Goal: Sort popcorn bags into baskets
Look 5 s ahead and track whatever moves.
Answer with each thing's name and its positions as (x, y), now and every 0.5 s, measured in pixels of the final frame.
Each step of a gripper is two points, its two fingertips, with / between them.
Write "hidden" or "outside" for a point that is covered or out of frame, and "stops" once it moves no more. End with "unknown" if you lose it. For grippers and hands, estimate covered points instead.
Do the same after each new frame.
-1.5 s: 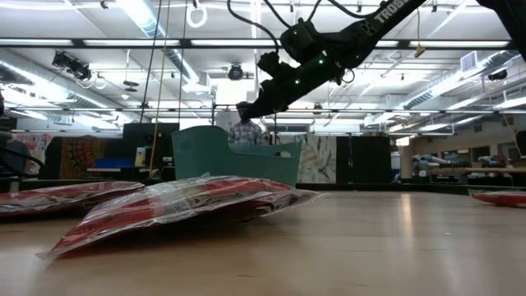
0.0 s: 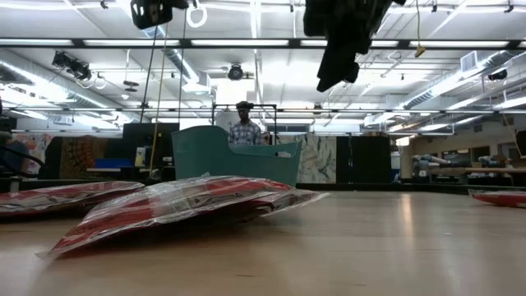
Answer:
robot's left gripper: (184, 10)/outside (138, 17)/outside (97, 104)/(77, 85) (98, 160)/(75, 150) (113, 158)/(96, 148) (165, 135)/(154, 116) (233, 76)/(227, 41) (244, 63)/(237, 26) (245, 61)/(239, 24) (254, 47)/(250, 6) (243, 32)/outside
robot's right gripper: (320, 78)/(320, 90) (331, 85)/(329, 99) (310, 74)/(312, 90) (320, 72)/(323, 89) (313, 85)/(316, 96) (296, 90)/(311, 102) (300, 88)/(318, 100) (302, 92)/(316, 103) (375, 155)/(380, 162) (453, 158)/(454, 160) (497, 155)/(489, 159)

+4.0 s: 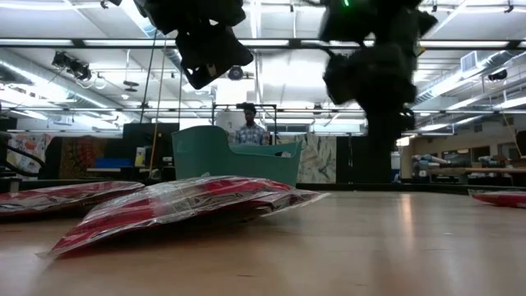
red popcorn bag: (508, 198) (508, 198) (508, 198) (508, 198) (462, 200) (392, 199) (353, 197) (353, 197) (350, 191) (340, 177) (326, 159)
robot's left gripper: (245, 61)/(239, 24) (254, 47)/(250, 6) (243, 32)/outside outside outside outside outside outside outside outside outside
robot's right gripper: (375, 155)/(380, 162) (453, 158)/(454, 160) (497, 155)/(489, 159) (514, 168)/(499, 171) outside/(520, 202) (342, 139)/(348, 143) (358, 173)/(368, 177) (345, 175)/(351, 180) (351, 202)/(354, 202) (353, 192)/(353, 192) (324, 121)/(324, 121)

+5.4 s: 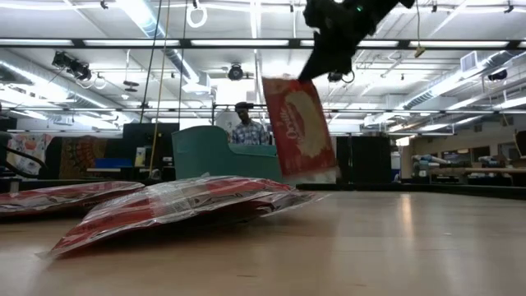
red popcorn bag: (299, 129) (268, 92) (228, 74) hidden hidden hidden hidden hidden hidden hidden hidden
robot's left gripper: outside outside outside outside outside outside (180, 28)/(185, 7) (166, 61)/(176, 34) (140, 54)/(145, 18) (105, 44)/(94, 1) (104, 78)/(79, 48)
robot's right gripper: (300, 81)/(300, 81) (274, 48)/(274, 48) (237, 32)/(237, 33) (223, 61)/(223, 61) (229, 101)/(230, 102) (268, 127)/(274, 128) (280, 98)/(283, 103) (282, 60)/(280, 67) (282, 32)/(281, 44) (292, 35)/(296, 52) (283, 73)/(294, 95)

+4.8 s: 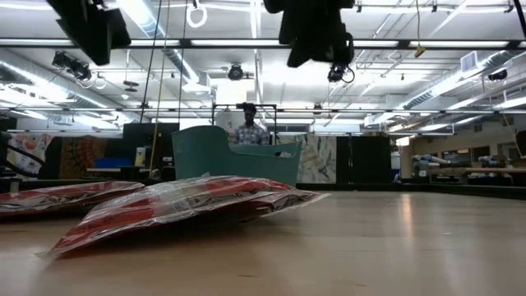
red popcorn bag: (179, 209) (179, 209) (179, 208) (180, 204) (190, 199) (237, 187) (249, 147) (254, 105) (264, 85) (275, 64) (285, 49)
red popcorn bag: (255, 203) (255, 203) (254, 202) (252, 198) (251, 189) (251, 158) (253, 122) (257, 88) (265, 69) (273, 51) (279, 36)
robot's left gripper: (103, 65)/(82, 30) (71, 117)/(45, 91) (89, 170)/(75, 152) (95, 206)/(84, 194) (90, 202)/(79, 187) (88, 163)/(78, 139) (102, 137)/(97, 108) (140, 90)/(140, 46) (207, 24)/outside (229, 29)/outside (236, 34)/outside
robot's right gripper: (286, 41)/(294, 64) (281, 110)/(293, 132) (267, 139)/(287, 169) (237, 178)/(261, 206) (235, 183)/(239, 189) (253, 151)/(256, 156) (261, 124)/(263, 127) (265, 78)/(267, 80) (279, 52)/(280, 54) (284, 45)/(284, 48) (289, 36)/(290, 38)

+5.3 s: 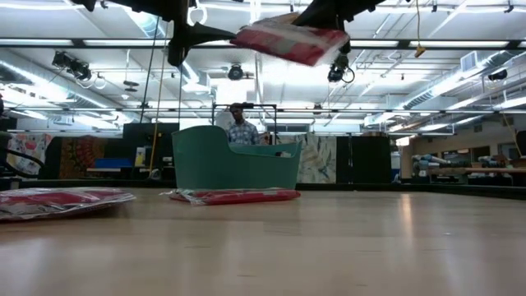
red popcorn bag: (289, 42) (252, 197) (249, 210) stops
red popcorn bag: (281, 29) (277, 34) (252, 87) (249, 129) (251, 146) (251, 152) stops
robot's left gripper: (236, 34)/outside (237, 42)/(245, 8) (234, 34)/(240, 6) (228, 16)/outside (227, 13)/outside (226, 12)/outside (219, 29)/outside (177, 95)/(183, 73) (112, 128)/(110, 109) (30, 116)/outside outside
robot's right gripper: (291, 26)/(292, 29) (285, 28)/(286, 30) (261, 79)/(263, 81) (253, 122)/(255, 125) (258, 150)/(260, 153) (243, 134)/(253, 149) (259, 140)/(274, 154) (253, 110)/(265, 127) (256, 105)/(266, 125) (267, 101)/(275, 121) (276, 99)/(284, 120)

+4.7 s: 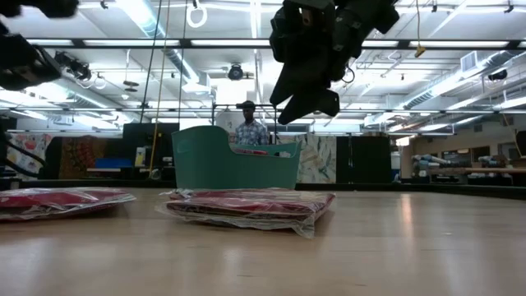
red popcorn bag: (56, 202) (56, 202) (67, 202) (131, 198) (146, 197) stops
red popcorn bag: hidden hidden (3, 209) (47, 209) (57, 210) stops
robot's left gripper: outside outside outside (16, 212)/outside (34, 171)/outside outside outside outside (17, 186)/(23, 166) (75, 158)/(71, 144) (100, 155)/(102, 140)
robot's right gripper: (273, 102)/(281, 122) (278, 95)/(287, 118) (278, 84)/(288, 108) (279, 55)/(288, 81) (280, 50)/(289, 75) (279, 49)/(288, 74) (269, 36)/(277, 63) (262, 28)/(270, 54) (263, 24)/(271, 52) (267, 28)/(274, 55) (266, 46)/(273, 70)

